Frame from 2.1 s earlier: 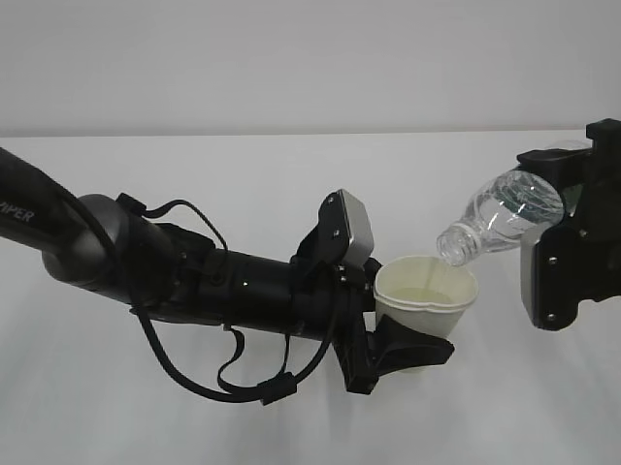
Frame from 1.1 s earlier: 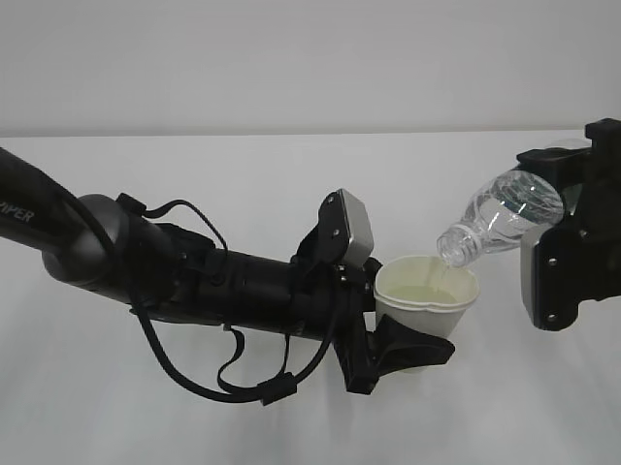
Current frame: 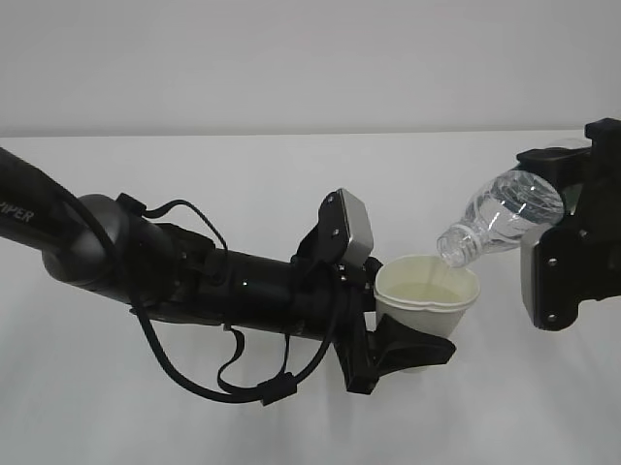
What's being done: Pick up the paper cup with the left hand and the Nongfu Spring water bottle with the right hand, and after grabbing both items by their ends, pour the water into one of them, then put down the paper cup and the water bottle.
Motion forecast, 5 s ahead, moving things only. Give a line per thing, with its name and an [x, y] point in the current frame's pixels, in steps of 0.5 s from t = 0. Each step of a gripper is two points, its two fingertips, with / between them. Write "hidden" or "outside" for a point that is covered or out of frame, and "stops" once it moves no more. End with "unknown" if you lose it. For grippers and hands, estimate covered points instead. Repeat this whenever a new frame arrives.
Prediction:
clear water bottle with green label: [524, 202] [524, 202] [524, 202] [524, 202] [524, 202] [524, 202] [524, 202] [524, 202] [524, 203] [524, 200] [530, 183]
robot's left gripper: [435, 308]/[451, 346] [435, 308]/[451, 346] [435, 308]/[451, 346] [435, 308]/[451, 346] [435, 308]/[451, 346] [435, 308]/[451, 346] [435, 308]/[451, 346] [435, 308]/[451, 346] [435, 308]/[451, 346] [435, 308]/[451, 346] [443, 289]/[460, 327]
robot's right gripper: [529, 204]/[528, 160] [529, 204]/[528, 160] [529, 204]/[528, 160] [529, 204]/[527, 160] [529, 204]/[527, 160] [529, 204]/[527, 160] [529, 204]/[527, 160] [529, 203]/[527, 160] [530, 203]/[527, 160] [529, 203]/[528, 159] [530, 199]/[541, 153]

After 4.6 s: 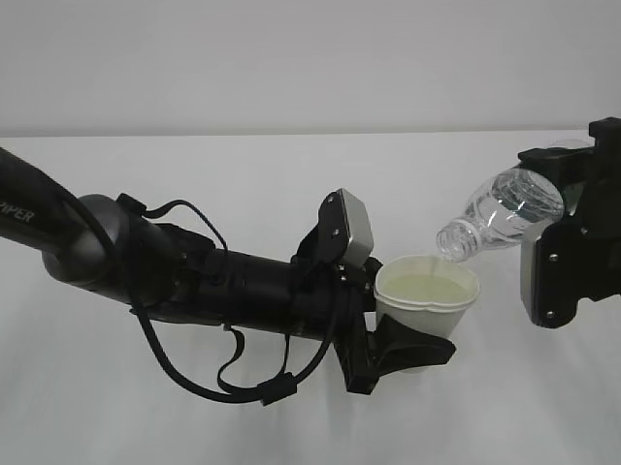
white paper cup: [425, 310] [426, 298] [428, 287] [423, 288] [417, 292] [417, 291] [416, 284] [406, 277] stops
clear water bottle with green label: [524, 200] [531, 179] [539, 159] [562, 134] [568, 139] [542, 180] [511, 199] [493, 207] [495, 212] [499, 218] [497, 222]
robot's left gripper: [435, 308]/[451, 346] [443, 288]/[460, 325] [441, 286]/[458, 322] [433, 283]/[450, 318] [425, 292]/[441, 328] [425, 290]/[441, 326] [425, 281]/[441, 317] [415, 277]/[431, 312] [410, 274]/[426, 308] stops
robot's right gripper: [528, 204]/[529, 159] [529, 193]/[543, 146] [526, 172]/[556, 126] [523, 150]/[570, 120] [519, 164]/[565, 152] [497, 211]/[539, 201] [472, 226]/[510, 218] [454, 228]/[488, 225] [455, 228]/[489, 226] [459, 241]/[493, 239] [456, 244]/[499, 242]

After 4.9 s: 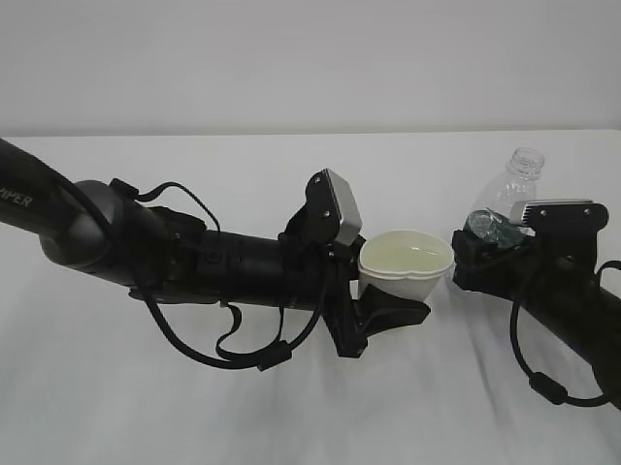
white paper cup: [404, 276] [404, 277] [404, 279] [403, 278] [394, 268] [352, 251] [286, 243] [221, 236] [190, 240] [153, 231] [123, 228]
clear water bottle with green label: [500, 221] [488, 225] [476, 230] [472, 232] stops
robot's left gripper: [410, 275]/[426, 308] [410, 278]/[426, 312] [410, 278]/[426, 312] [410, 278]/[426, 312] [405, 268]/[421, 300] [360, 238]/[377, 264] [278, 223]/[294, 240] [232, 234]/[252, 249] [197, 242]/[221, 254] [155, 234]/[184, 242] [120, 232]/[152, 235]
robot's right gripper: [458, 244]/[496, 242] [451, 249]/[496, 244] [439, 258]/[483, 246] [452, 277]/[499, 265] [482, 278]/[533, 267] [490, 277]/[543, 264] stops

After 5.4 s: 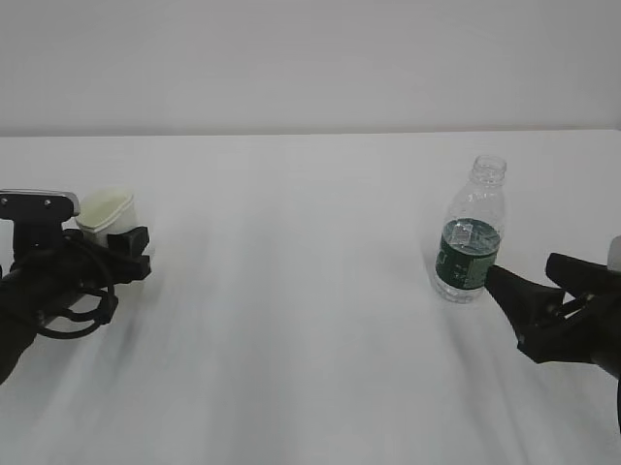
white paper cup: [112, 228] [120, 216] [129, 223] [134, 229] [137, 232] [137, 232] [137, 232] [141, 232] stops
robot's left gripper: [109, 231]/[142, 233] [118, 221]/[150, 222] [128, 228]/[158, 230] [132, 231]/[163, 234] [130, 229]/[174, 235] [120, 249]/[170, 256] [96, 251]/[146, 255] [107, 186]/[158, 188] [53, 115]/[109, 113] outside/[9, 52] outside
robot's right gripper: [491, 277]/[543, 266] [489, 277]/[541, 266] [489, 277]/[540, 267] [489, 277]/[540, 267] [489, 277]/[540, 267] [489, 277]/[540, 267] [488, 277]/[539, 267] [527, 224]/[584, 220] [560, 169]/[619, 172] outside outside

